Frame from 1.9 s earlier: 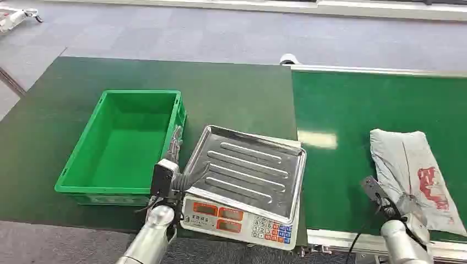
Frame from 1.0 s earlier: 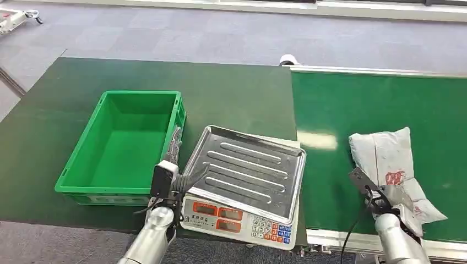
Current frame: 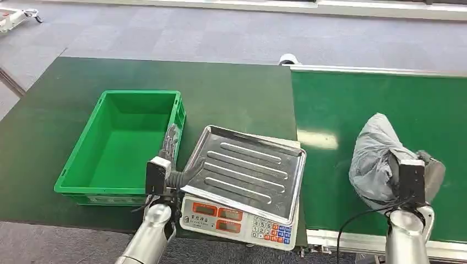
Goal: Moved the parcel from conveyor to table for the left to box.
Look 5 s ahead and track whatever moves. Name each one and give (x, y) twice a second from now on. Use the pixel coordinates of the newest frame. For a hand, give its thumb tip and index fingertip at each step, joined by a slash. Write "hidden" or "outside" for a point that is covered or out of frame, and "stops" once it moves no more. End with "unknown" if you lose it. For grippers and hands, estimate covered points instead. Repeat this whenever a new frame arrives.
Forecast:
grey plastic parcel with red print: (382, 165) (358, 160) (314, 153) (277, 152) (253, 158) (244, 158) (258, 155) (257, 166) (274, 153) (276, 156) (272, 165)
left robot hand: (204, 158)/(174, 125) (207, 157)/(176, 124) (212, 155)/(181, 123) (219, 155)/(188, 122) (220, 154)/(190, 122) (221, 155)/(191, 123) (224, 156)/(194, 123) (226, 154)/(196, 120) (226, 150)/(196, 116) (225, 148)/(194, 114) (224, 147)/(192, 113)
right robot hand: (389, 157)/(412, 152) (352, 160)/(371, 147) (296, 165)/(304, 146) (250, 178)/(249, 158) (238, 182)/(238, 155) (241, 174)/(241, 117) (265, 161)/(277, 104) (259, 178)/(257, 129) (287, 153)/(312, 97) (290, 158)/(310, 104) (285, 173)/(289, 124)

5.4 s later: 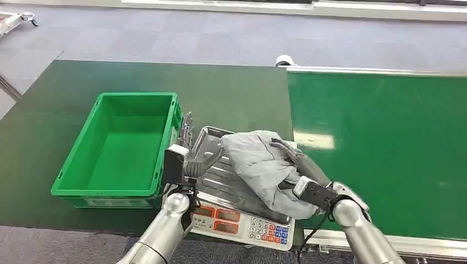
grey plastic parcel with red print: (269, 172) (261, 178) (252, 184) (257, 193) stops
left robot hand: (223, 147)/(190, 112) (225, 146)/(194, 111) (227, 146)/(197, 110) (226, 148)/(195, 111) (225, 148)/(194, 111) (224, 148)/(193, 111) (223, 148)/(192, 110) (223, 147)/(191, 110) (207, 143)/(165, 94) (195, 150)/(152, 87) (221, 184)/(222, 138)
right robot hand: (281, 185)/(271, 140) (269, 194)/(257, 150) (258, 200)/(244, 160) (263, 171)/(250, 123) (284, 144)/(297, 95) (312, 149)/(337, 109) (342, 160)/(374, 132) (372, 172)/(411, 156) (376, 179)/(415, 166) (373, 181)/(410, 167) (365, 178)/(400, 160)

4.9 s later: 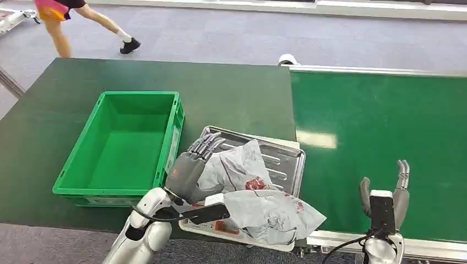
grey plastic parcel with red print: (255, 195) (256, 196) (257, 197) (258, 198) (258, 198) (258, 198) (255, 193) (253, 187) (240, 173) (182, 132) (110, 120)
left robot hand: (221, 185)/(221, 136) (221, 179)/(224, 146) (222, 173)/(226, 156) (222, 167)/(228, 166) (232, 183)/(234, 154) (242, 200)/(240, 142) (242, 194)/(239, 145) (238, 184)/(236, 152) (219, 169)/(215, 150) (144, 135)/(130, 115) (101, 117)/(82, 106)
right robot hand: (366, 178)/(401, 160) (364, 177)/(399, 160) (363, 177)/(397, 159) (362, 176)/(396, 159) (359, 177)/(392, 159) (356, 178)/(388, 158) (356, 179)/(387, 159) (357, 179)/(388, 160) (358, 180)/(389, 161) stops

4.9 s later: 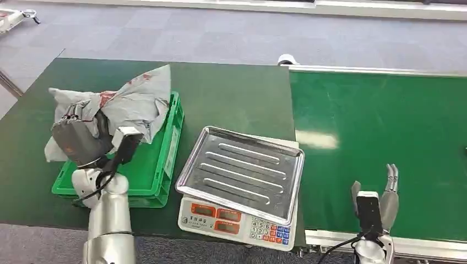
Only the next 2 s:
grey plastic parcel with red print: (112, 115) (101, 141) (130, 152) stops
white plastic parcel: hidden (464, 152) (463, 158) (461, 163) (458, 167)
left robot hand: (100, 113)/(82, 104) (104, 132)/(82, 112) (170, 134)/(160, 103) (177, 136)/(166, 101) (182, 130)/(174, 97)

